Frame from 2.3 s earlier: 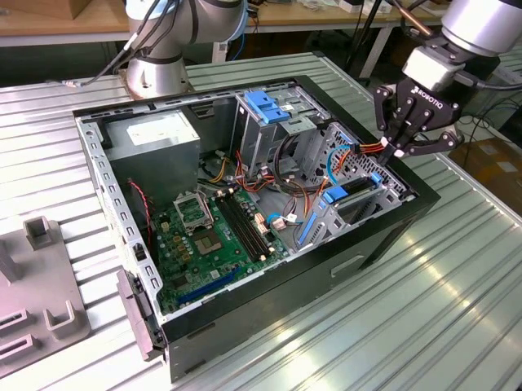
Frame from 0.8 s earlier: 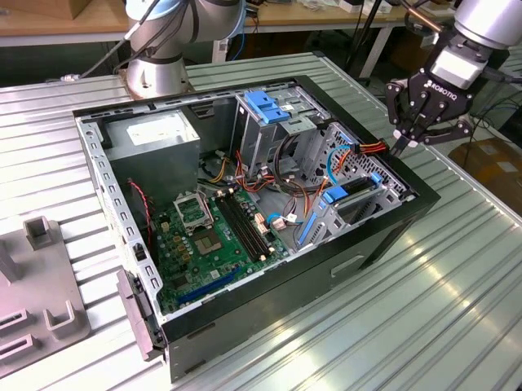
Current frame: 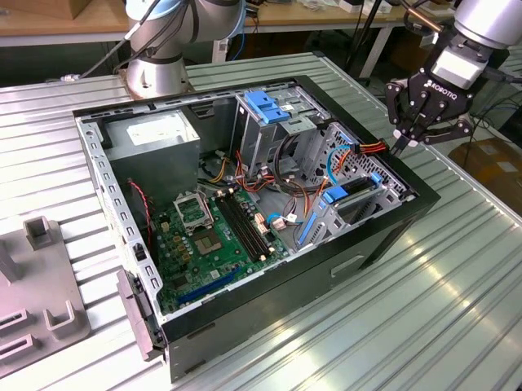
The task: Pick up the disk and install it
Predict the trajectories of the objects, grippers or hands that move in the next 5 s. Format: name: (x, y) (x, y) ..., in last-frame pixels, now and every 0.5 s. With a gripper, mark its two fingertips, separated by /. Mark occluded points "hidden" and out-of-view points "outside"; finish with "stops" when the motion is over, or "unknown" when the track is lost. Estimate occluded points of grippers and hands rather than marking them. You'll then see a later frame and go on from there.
gripper: (396, 149)/(396, 150) (396, 149)/(396, 150) (396, 149)/(396, 150) (396, 150)/(396, 150) (396, 149)/(396, 149) (395, 146)/(396, 146) (393, 142)/(393, 142) (390, 139)/(390, 139) stops

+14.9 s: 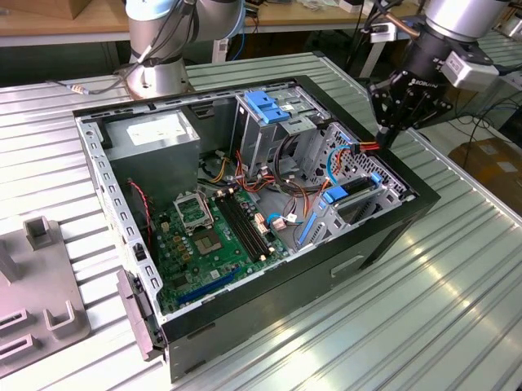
gripper: (380, 141)/(384, 141) (381, 141)/(384, 142) (381, 142)/(385, 142) (378, 143)/(382, 143) (377, 143)/(381, 144) (377, 144)/(381, 145) (376, 144)/(380, 145) (373, 146)/(376, 147) stops

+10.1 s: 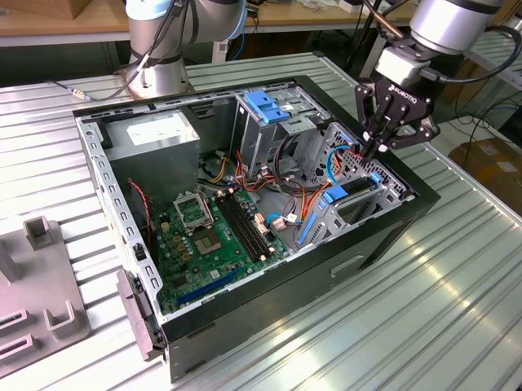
gripper: (368, 153)/(371, 155) (367, 155)/(370, 157) (368, 157)/(371, 159) (368, 158)/(371, 160) (366, 159)/(369, 162) (362, 162)/(365, 165) stops

